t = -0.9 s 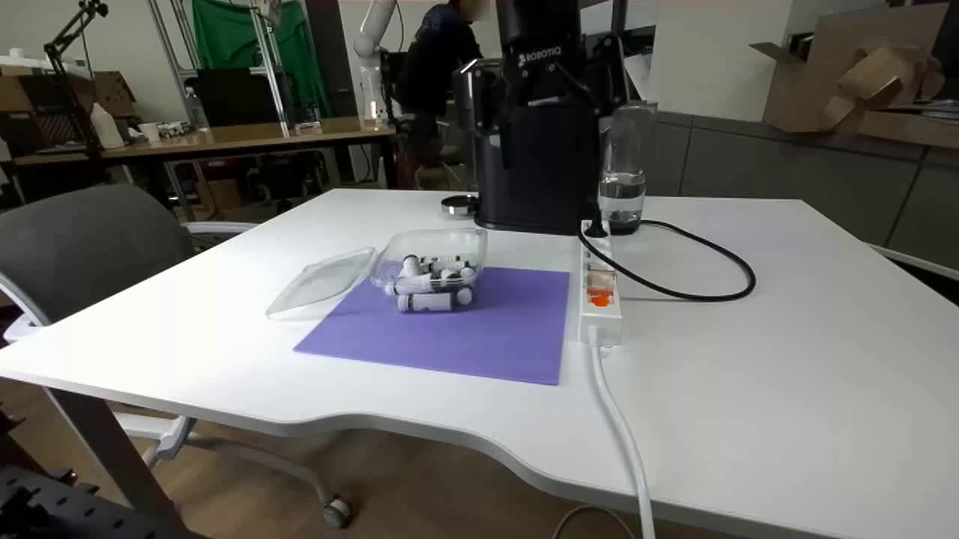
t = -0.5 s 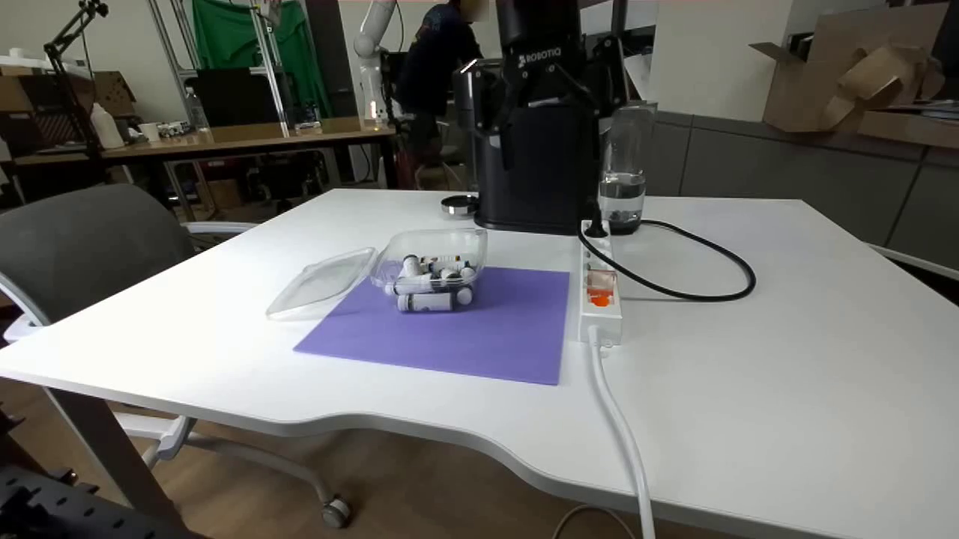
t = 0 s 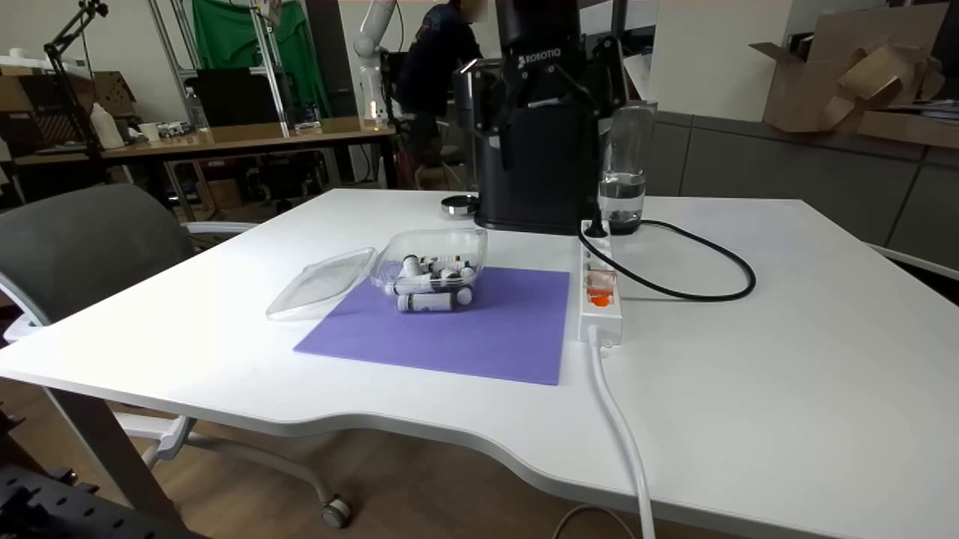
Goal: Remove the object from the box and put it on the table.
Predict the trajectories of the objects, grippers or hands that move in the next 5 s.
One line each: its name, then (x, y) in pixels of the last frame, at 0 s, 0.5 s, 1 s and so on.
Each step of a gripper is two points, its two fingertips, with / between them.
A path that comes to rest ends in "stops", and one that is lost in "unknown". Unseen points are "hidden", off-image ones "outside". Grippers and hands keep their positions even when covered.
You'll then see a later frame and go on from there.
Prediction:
small white bottle with dark band: (412, 269) (412, 269) (412, 269) (412, 269) (413, 270) (416, 272) (418, 273) (425, 261) (435, 238) (470, 218) (494, 232)
black two-finger gripper: (506, 168)/(592, 159) (448, 183)/(520, 173) (424, 208)/(494, 198) (403, 233)/(471, 224) (390, 254)/(451, 245) (399, 262)/(442, 255) (407, 269)/(432, 265) (416, 256)/(434, 252) (424, 228)/(444, 224) (461, 206)/(481, 202) (486, 219)/(508, 216)

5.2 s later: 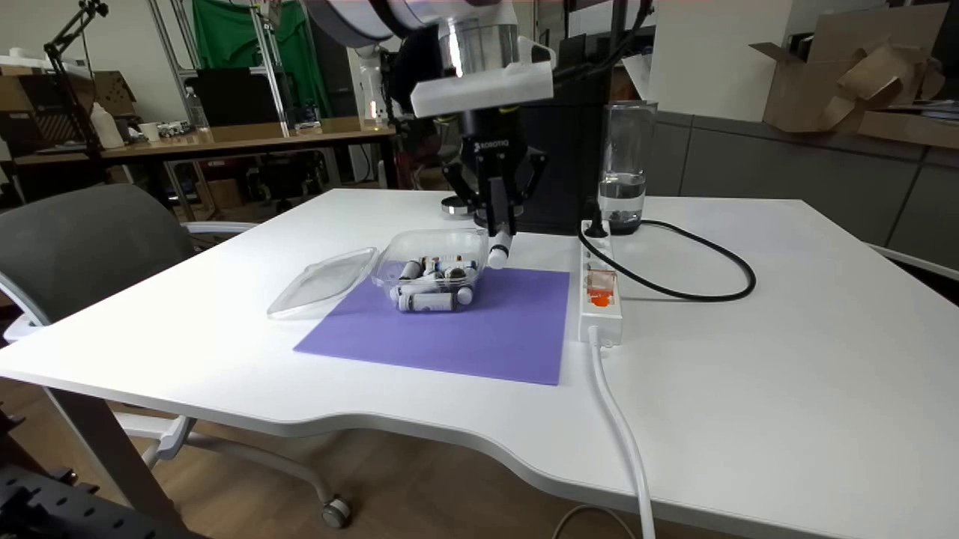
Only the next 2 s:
small white bottle with dark band: (499, 250) (510, 284) (511, 302) stops
black two-finger gripper: (491, 237)/(514, 234) (502, 272)/(523, 271) (499, 285)/(533, 284) (490, 257)/(553, 253) (489, 219)/(556, 214)

